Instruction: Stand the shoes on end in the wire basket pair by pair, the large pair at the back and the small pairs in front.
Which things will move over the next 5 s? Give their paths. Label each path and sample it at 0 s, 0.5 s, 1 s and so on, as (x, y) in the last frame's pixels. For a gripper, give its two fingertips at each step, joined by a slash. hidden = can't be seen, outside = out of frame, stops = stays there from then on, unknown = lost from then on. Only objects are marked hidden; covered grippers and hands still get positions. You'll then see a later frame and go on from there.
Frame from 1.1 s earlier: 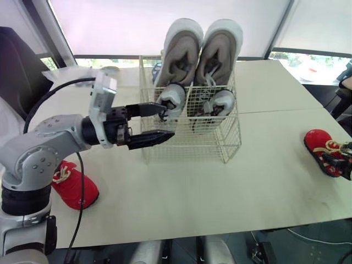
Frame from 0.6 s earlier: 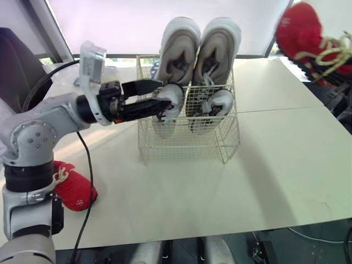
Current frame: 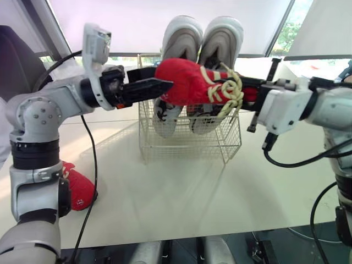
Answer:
red toddler shoe with cream laces: (203, 84) (191, 88) (195, 67) (200, 55) (201, 51) (216, 85) (225, 116) (221, 125) (218, 126) (220, 127) (221, 127)
left gripper: (166, 71)/(174, 84) (167, 82)/(176, 87) (165, 71)/(173, 71) (166, 64)/(175, 61) (169, 63)/(177, 61) (153, 81)/(161, 89) (146, 94)/(154, 109) (144, 98)/(154, 115) (112, 105)/(125, 119) (46, 151)/(52, 155) (44, 166)/(47, 169)
right gripper: (217, 80)/(216, 87) (205, 75)/(205, 96) (234, 72)/(230, 86) (238, 56)/(230, 63) (224, 39)/(214, 42) (227, 73)/(223, 83) (227, 101)/(227, 116) (225, 110)/(225, 135) (245, 90)/(243, 124) (195, 88)/(205, 131) (181, 94)/(194, 138)

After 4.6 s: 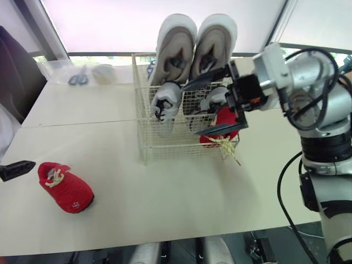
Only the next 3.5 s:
red toddler shoe with cream laces: (221, 127) (222, 127) (224, 127) (226, 127) stops
red toddler shoe with cream laces: (66, 188) (68, 187) (71, 179) (98, 155) (138, 123) (171, 98) (169, 121) (168, 128)
small white sneaker with dark laces: (166, 109) (166, 109) (168, 109) (175, 109) (184, 110) (195, 111) stops
left gripper: (32, 162)/(36, 164) (47, 167)/(50, 170) (59, 162)/(61, 167) (88, 134)/(90, 145) (130, 96)/(133, 114) (162, 68)/(166, 91) (161, 96)/(169, 116) (156, 106)/(174, 132)
right gripper: (180, 90)/(194, 134) (182, 95)/(194, 139) (185, 96)/(196, 140) (197, 93)/(202, 135) (212, 89)/(211, 129) (221, 83)/(213, 123) (219, 83)/(213, 122) (217, 85)/(212, 123)

